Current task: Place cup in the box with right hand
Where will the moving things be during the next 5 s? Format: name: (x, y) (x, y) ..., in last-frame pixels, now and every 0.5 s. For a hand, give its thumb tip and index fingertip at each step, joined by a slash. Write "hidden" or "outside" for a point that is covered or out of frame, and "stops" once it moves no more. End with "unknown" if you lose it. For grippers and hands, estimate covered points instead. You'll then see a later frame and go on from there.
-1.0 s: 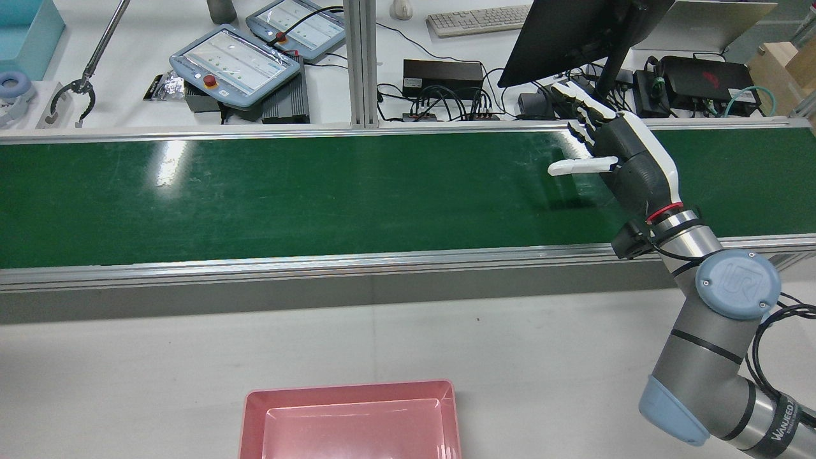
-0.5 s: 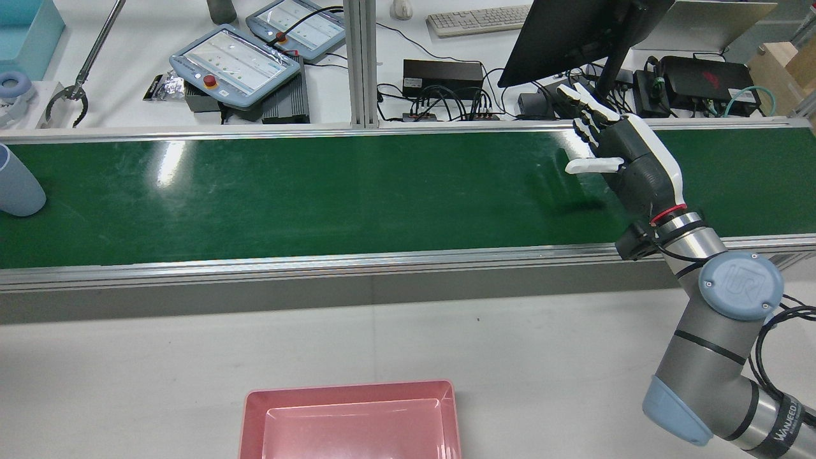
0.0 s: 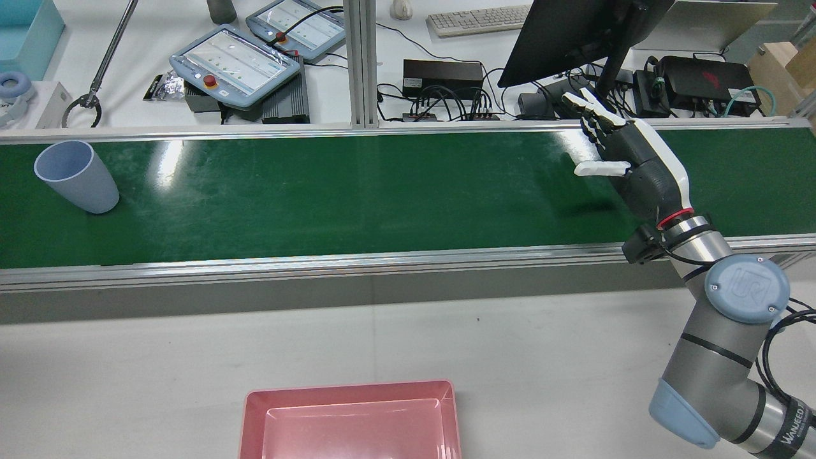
blue plastic cup: (79, 176) (156, 173) (235, 171) (318, 168) (393, 167) (464, 165) (534, 163) (583, 159) (602, 161) (554, 179) (468, 254)
robot hand: (576, 171)/(565, 96) (575, 177)/(564, 102) (574, 182)/(564, 107) (574, 182)/(564, 107) (574, 182)/(564, 107) (575, 182)/(565, 108) (577, 184)/(567, 112) (585, 170)/(576, 120) (583, 160)/(573, 130) (543, 185)/(526, 144) (456, 273)/(432, 218)

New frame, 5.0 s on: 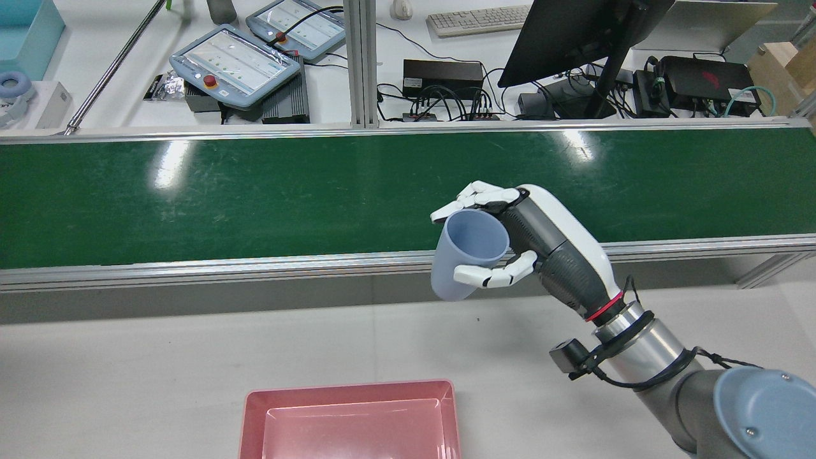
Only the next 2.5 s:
blue plastic cup: (468, 254) (375, 388) (366, 444) (349, 436) (332, 428) (324, 425)
robot hand: (456, 273)/(432, 218) (361, 425)/(333, 346) (403, 458)/(328, 348) (492, 352)/(432, 253) (580, 246)/(537, 157) (625, 193)/(589, 110)

